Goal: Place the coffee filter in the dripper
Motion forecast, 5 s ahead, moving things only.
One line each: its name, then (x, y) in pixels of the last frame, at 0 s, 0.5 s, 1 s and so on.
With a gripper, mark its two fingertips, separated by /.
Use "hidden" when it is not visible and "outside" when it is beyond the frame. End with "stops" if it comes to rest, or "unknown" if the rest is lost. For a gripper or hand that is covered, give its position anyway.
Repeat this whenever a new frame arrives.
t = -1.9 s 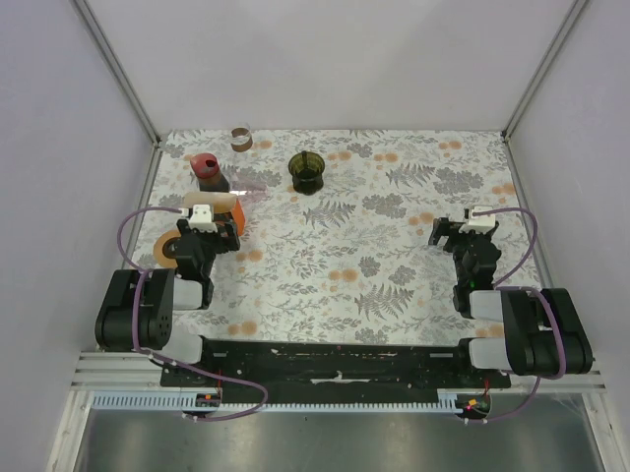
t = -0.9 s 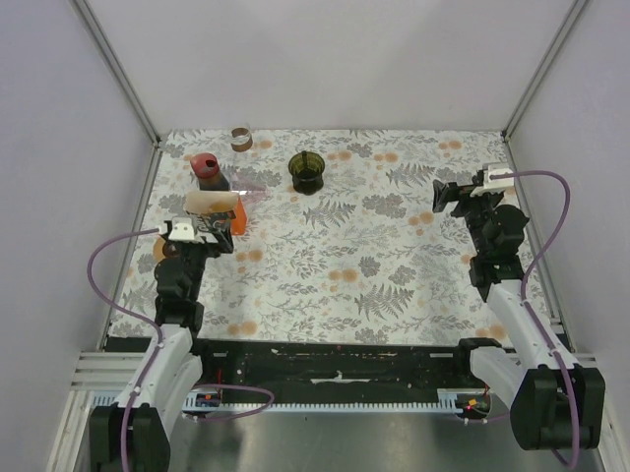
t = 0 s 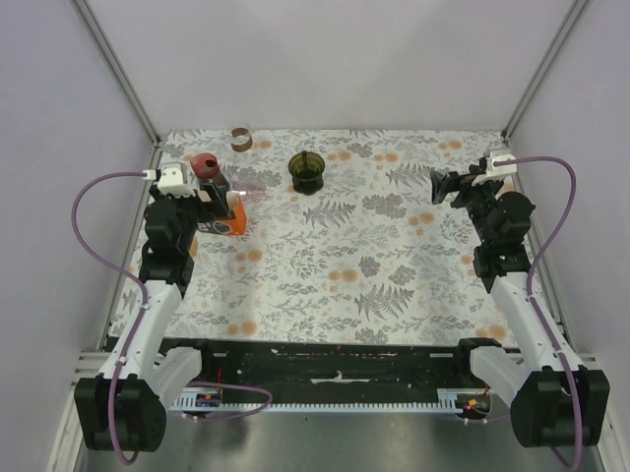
glass carafe with red rim: (209, 174) (209, 174) (209, 174) (209, 175) (208, 173) (219, 164) (327, 196) (321, 241) stops
robot's left gripper: (190, 190)/(223, 186) (175, 157)/(211, 154) (174, 132)/(206, 133) (180, 174)/(201, 171) (196, 171)/(196, 171) (185, 138)/(185, 138) (321, 184)/(321, 184) (321, 221)/(321, 221) (314, 182)/(326, 201) (195, 138)/(219, 139) (143, 230)/(167, 226)
robot's right gripper: (433, 172)/(468, 165) (435, 175)/(471, 167) (435, 179)/(470, 172) (432, 184)/(467, 178) (433, 187)/(468, 180) (433, 189)/(468, 183) (427, 183)/(460, 175) (428, 187)/(462, 179) (428, 190)/(461, 182) (426, 192)/(460, 183) (422, 195)/(454, 185)

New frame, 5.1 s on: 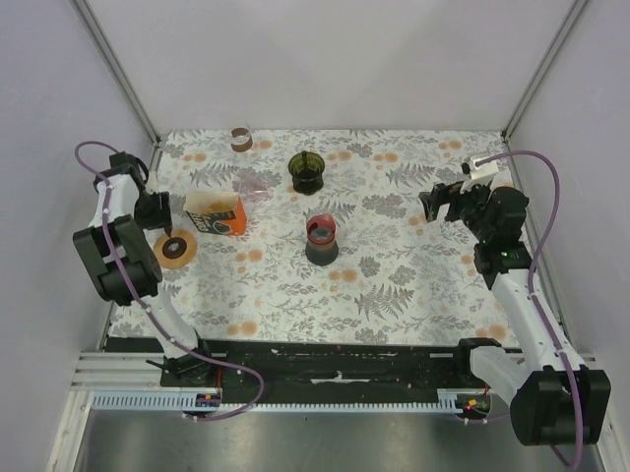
wooden ring holder: (174, 249) (174, 249) (174, 249) (169, 241) (146, 172) (203, 133) (282, 141) (299, 149) (308, 178) (318, 218) (320, 224)
robot's left gripper: (147, 239)/(169, 235) (158, 240)/(171, 238) (163, 249)/(175, 248) (161, 244)/(161, 244) (140, 174)/(140, 174) (241, 118)/(241, 118) (302, 139)/(302, 139) (303, 143)/(304, 145) (216, 139)/(238, 137) (194, 147)/(220, 143) (191, 147)/(218, 144)
robot's right gripper: (421, 194)/(453, 183) (420, 169)/(451, 157) (419, 173)/(451, 162) (420, 173)/(452, 161) (397, 157)/(428, 140) (319, 148)/(342, 117) (295, 137)/(310, 108) (301, 133)/(307, 120) (316, 176)/(324, 167) (324, 214)/(333, 206) (325, 220)/(333, 212)

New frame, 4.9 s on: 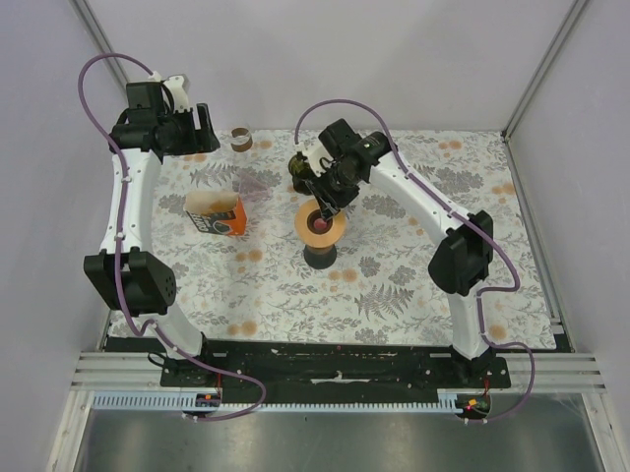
clear pink cone dripper: (250, 189) (250, 189) (250, 189) (250, 189) (249, 189) (272, 171) (306, 170) (318, 186) (322, 184) (320, 190) (318, 206)
robot's left gripper: (192, 147)/(218, 144) (191, 147)/(218, 145) (173, 146)/(200, 146) (234, 170)/(256, 177) (243, 185)/(249, 187) (257, 177)/(257, 177) (288, 177)/(288, 177) (289, 197)/(289, 197) (295, 192)/(295, 192) (295, 157)/(301, 188) (289, 187)/(311, 202)
robot's right gripper: (325, 218)/(334, 210) (320, 227)/(333, 216) (314, 214)/(335, 192) (335, 200)/(359, 178) (346, 209)/(371, 188) (359, 201)/(386, 181) (354, 143)/(383, 130) (316, 165)/(340, 154) (321, 170)/(321, 170) (327, 177)/(327, 177) (324, 200)/(324, 200)

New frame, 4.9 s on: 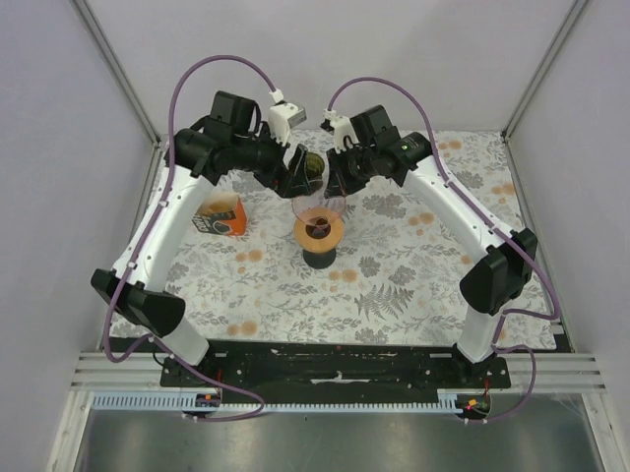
robot's left gripper: (290, 175)/(311, 191) (292, 202)/(301, 207) (295, 209)/(295, 209) (297, 209)/(297, 209) (299, 207)/(299, 207) (296, 212)/(303, 215) (289, 193)/(304, 202) (220, 150)/(234, 154) (210, 205)/(221, 204) (214, 202)/(227, 200) (217, 201)/(218, 201)
robot's right gripper: (327, 195)/(327, 195) (323, 202)/(323, 202) (324, 206)/(324, 206) (326, 207)/(326, 207) (328, 207)/(328, 207) (322, 203)/(325, 201) (316, 194)/(333, 183) (341, 175)/(363, 161) (346, 187)/(367, 173) stops

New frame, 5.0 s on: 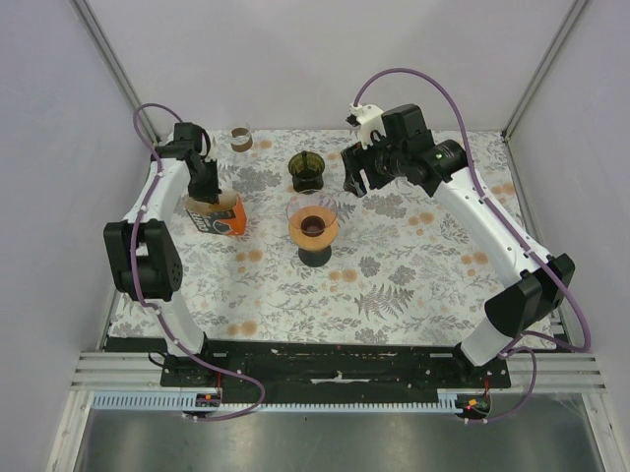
brown paper coffee filter: (212, 205) (212, 205) (212, 205) (212, 205) (212, 205) (211, 202) (207, 173) (256, 150) (298, 166) (306, 181) (311, 184)
robot's left gripper: (216, 202)/(218, 201) (220, 205)/(220, 205) (214, 178)/(214, 178) (213, 196)/(225, 194) (216, 211)/(227, 209) (216, 201)/(216, 201) (207, 165)/(207, 165) (236, 141)/(236, 141) (271, 170)/(271, 170) (291, 184)/(291, 184) (293, 186)/(293, 186)
robot's right gripper: (346, 187)/(367, 173) (347, 190)/(367, 176) (346, 190)/(367, 176) (346, 190)/(367, 175) (347, 189)/(368, 175) (347, 189)/(368, 175) (347, 190)/(368, 175) (343, 165)/(366, 148) (322, 174)/(339, 146) (310, 180)/(320, 150) (307, 172)/(308, 170)

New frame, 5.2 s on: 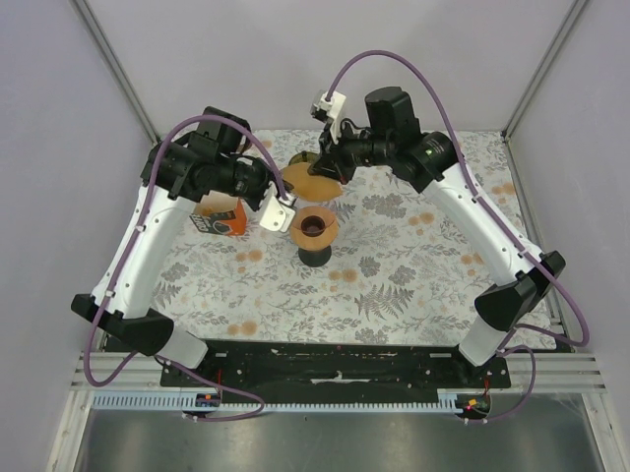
brown paper coffee filter: (311, 183) (318, 193) (312, 203) (310, 206) (310, 209) stops
robot's left gripper: (294, 188)/(293, 190) (287, 158)/(293, 195) (272, 174)/(292, 185) (278, 196)/(295, 201) (283, 206)/(295, 210) (284, 204)/(295, 208) (283, 203)/(296, 207) (274, 191)/(290, 193) (277, 206)/(291, 207) (287, 204)/(290, 205) (286, 201)/(288, 202)
robot's right gripper: (310, 170)/(310, 170) (322, 185)/(322, 185) (312, 194)/(312, 194) (314, 196)/(314, 196) (308, 199)/(315, 193) (309, 190)/(311, 188) (310, 218)/(310, 218) (312, 224)/(312, 224) (310, 228)/(310, 228) stops

